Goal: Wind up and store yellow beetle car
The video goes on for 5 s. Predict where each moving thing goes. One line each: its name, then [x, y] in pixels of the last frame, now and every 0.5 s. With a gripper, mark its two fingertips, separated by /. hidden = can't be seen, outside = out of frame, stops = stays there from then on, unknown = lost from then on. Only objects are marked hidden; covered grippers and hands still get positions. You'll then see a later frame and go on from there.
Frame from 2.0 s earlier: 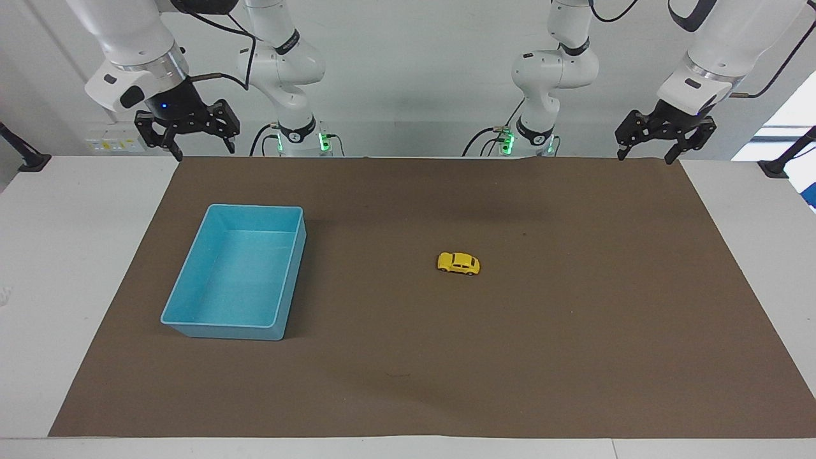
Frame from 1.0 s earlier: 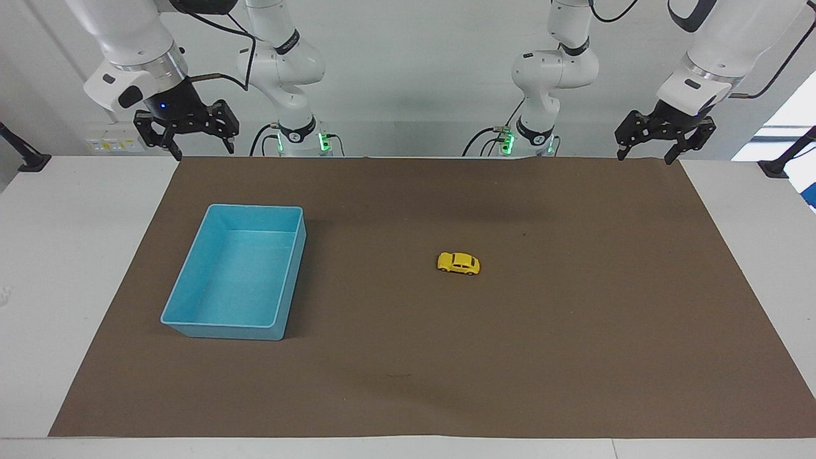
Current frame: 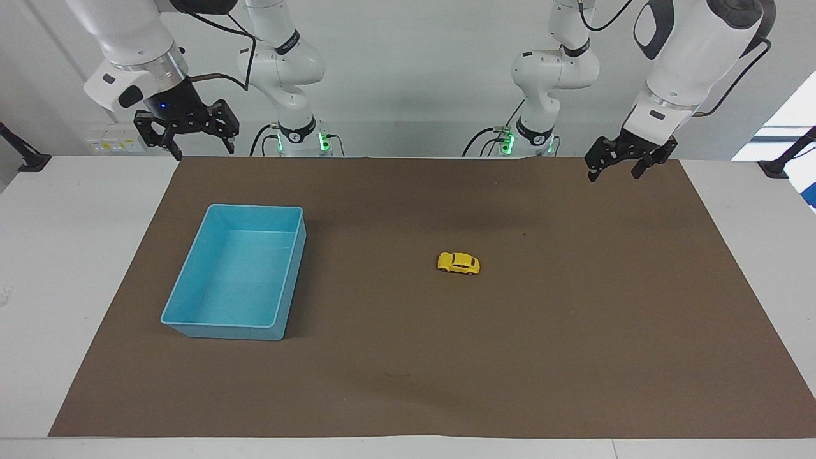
robot's left gripper: [594, 178]/[635, 175] [583, 193]/[618, 183] [564, 206]/[590, 188] [565, 221]/[572, 193] [533, 244]/[528, 213] [492, 266]/[483, 236] [469, 267]/[462, 238] [462, 276]/[456, 248] [464, 277]/[457, 250] [463, 273]/[459, 259] [469, 276]/[464, 261]

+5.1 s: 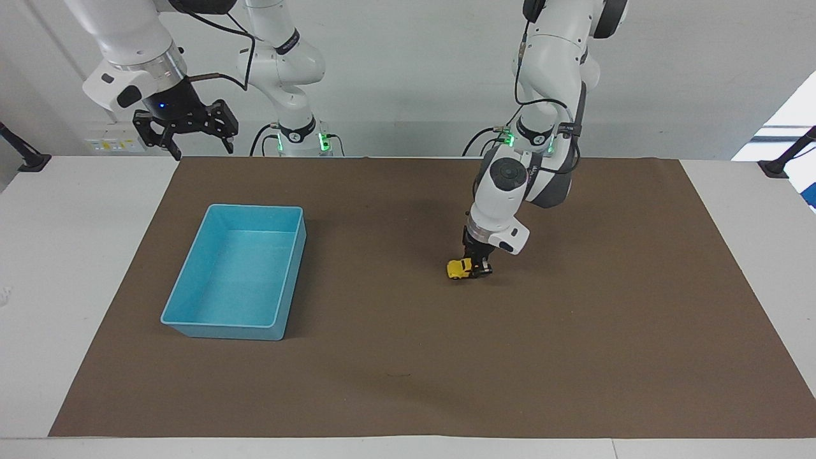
yellow beetle toy car: [468, 268] [487, 272] [502, 273] [507, 273] [490, 274] [411, 280] [327, 288] stops
robot's left gripper: [473, 277]/[467, 262] [493, 281]/[487, 266] [509, 282]/[503, 266] [514, 282]/[508, 267] [523, 285]/[512, 259] [529, 273]/[516, 242] [534, 272]/[524, 240] [568, 247]/[566, 216] [580, 224]/[594, 199] [597, 207]/[629, 196] [619, 191]/[661, 190]
robot's right gripper: [180, 156]/[228, 150] [180, 156]/[228, 150] [180, 156]/[228, 150] [180, 156]/[228, 150] [180, 156]/[228, 150] [180, 156]/[228, 150] [180, 156]/[228, 150] [180, 156]/[228, 150] [185, 159]/[234, 149] [200, 166]/[245, 146] [216, 169]/[252, 142]

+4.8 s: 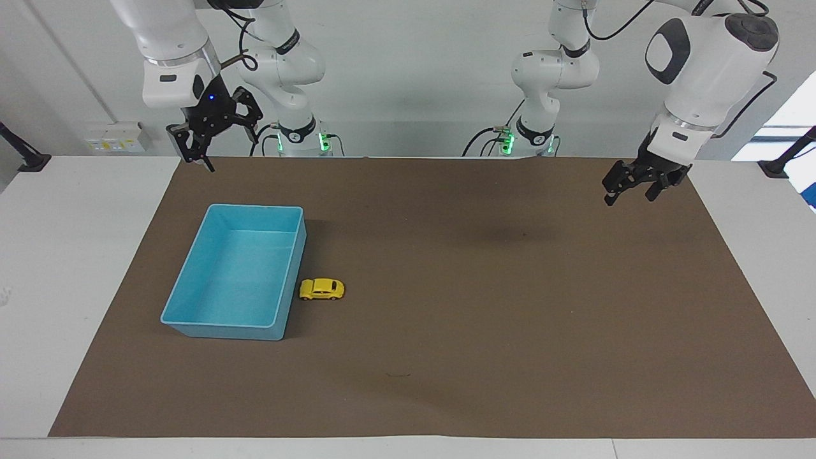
robot's left gripper: [612, 201]/[650, 197] [629, 167]/[675, 169] [629, 159]/[676, 163] [625, 158]/[672, 163] [622, 160]/[668, 162] stops
robot's right gripper: [212, 167]/[252, 142] [219, 174]/[251, 144] [237, 198]/[260, 166] [260, 226]/[275, 191] [283, 252]/[293, 216] [295, 274]/[302, 238] [312, 288]/[316, 253] [321, 296]/[324, 263] [322, 299]/[324, 266] [324, 303]/[325, 272] [326, 301]/[326, 276]

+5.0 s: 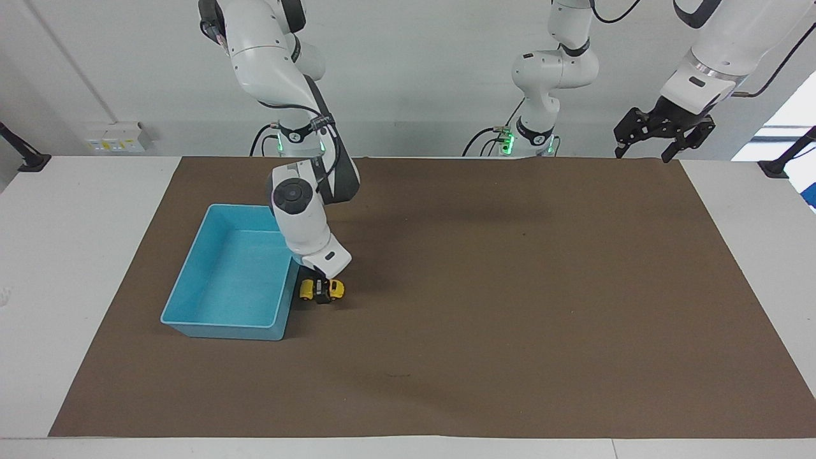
yellow beetle toy car: [321, 289] [326, 289] [333, 288] [335, 280] [334, 256] [293, 251] [263, 251] [253, 248] [248, 248] [245, 252] [247, 257]
robot's right gripper: [326, 301]/[326, 277] [331, 298]/[332, 282] [338, 298]/[339, 281] [341, 290]/[343, 273] [340, 266]/[343, 248] [298, 261]/[302, 242] [267, 260]/[271, 242] [256, 254]/[260, 237] [251, 257]/[255, 240] [247, 260]/[251, 244] [250, 265]/[254, 250]

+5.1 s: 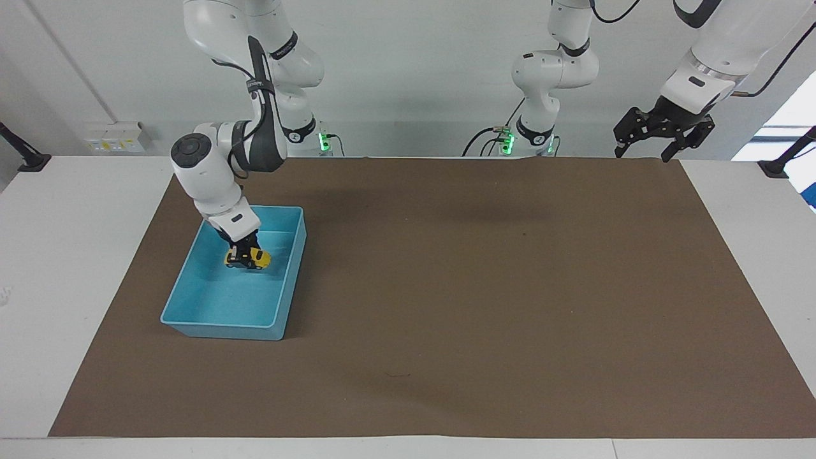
robot's right gripper: [251, 266]/[255, 251] [254, 272]/[258, 257] [257, 275]/[260, 260] [257, 276]/[261, 260] [255, 280]/[261, 251] [250, 282]/[257, 252] [243, 281]/[250, 250] [235, 277]/[243, 244] [230, 269]/[239, 236] [235, 251]/[249, 218] [229, 241]/[250, 209]

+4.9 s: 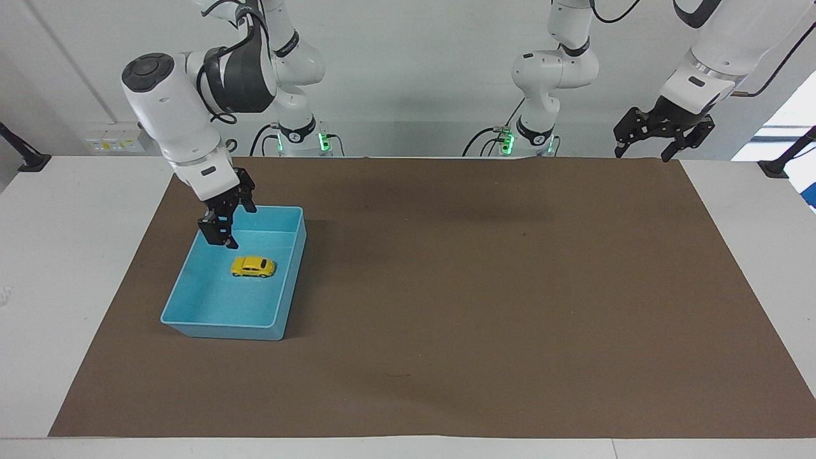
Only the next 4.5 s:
robot's right gripper: [233, 246]/[251, 213] [223, 226]/[250, 196] [211, 202]/[247, 174] [207, 185]/[251, 164] [199, 168]/[246, 156] [201, 161]/[247, 158] [192, 158]/[237, 158] stops

